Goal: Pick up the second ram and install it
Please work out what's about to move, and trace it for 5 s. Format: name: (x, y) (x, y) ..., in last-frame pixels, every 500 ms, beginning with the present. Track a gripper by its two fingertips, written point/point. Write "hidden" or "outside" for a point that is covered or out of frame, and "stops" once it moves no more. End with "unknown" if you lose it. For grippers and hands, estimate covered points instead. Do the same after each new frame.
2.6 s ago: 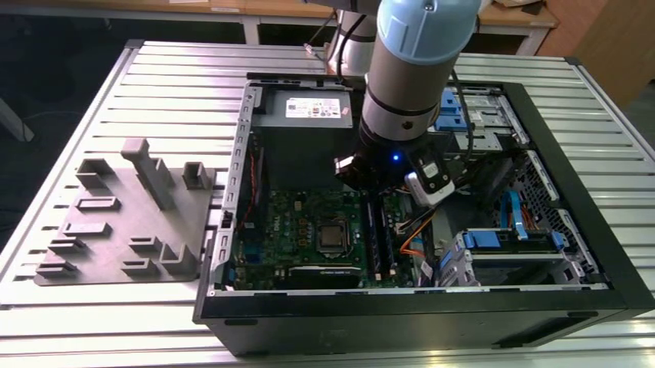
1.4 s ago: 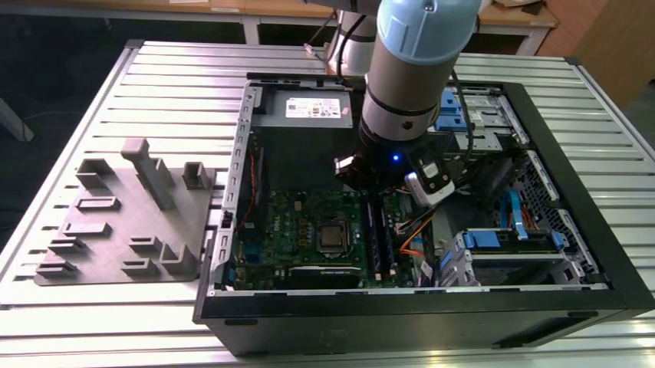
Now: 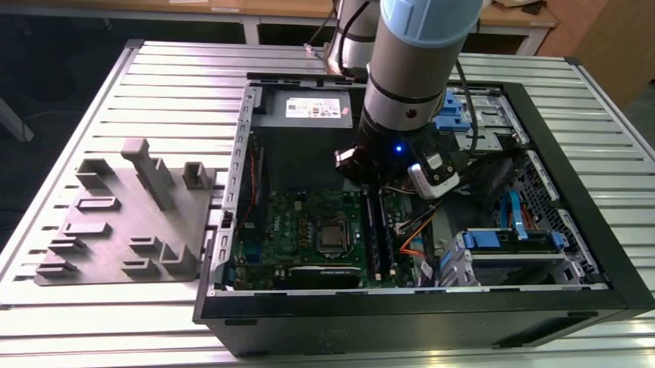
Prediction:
gripper: (375, 198)/(375, 198) (375, 198)/(375, 198) (376, 203)/(376, 203) (377, 208)/(377, 208) (378, 215)/(378, 215) (379, 222)/(379, 222) (379, 226)/(379, 226) (380, 229)/(380, 229) (381, 235)/(381, 235) (381, 240)/(381, 240) (382, 245)/(382, 245)

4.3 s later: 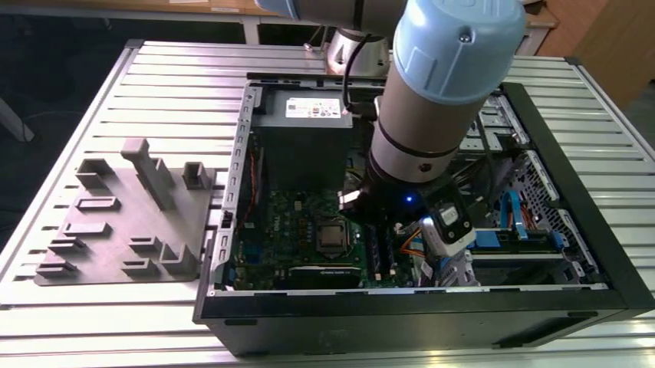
gripper: (381, 238)/(381, 238) (382, 243)/(382, 243) (383, 249)/(383, 249) (383, 252)/(383, 252) stops

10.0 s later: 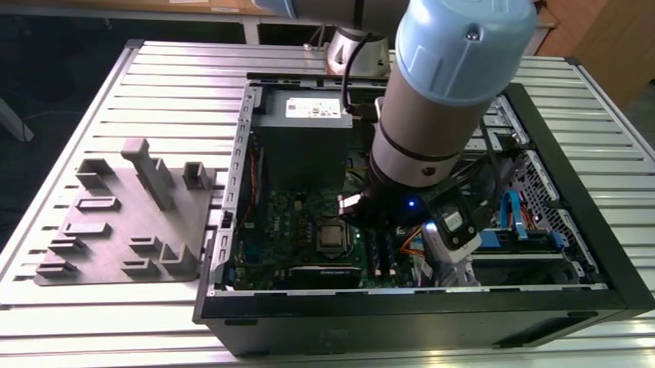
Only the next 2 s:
gripper: (382, 242)/(382, 242) (381, 235)/(381, 235) (380, 231)/(380, 231) stops

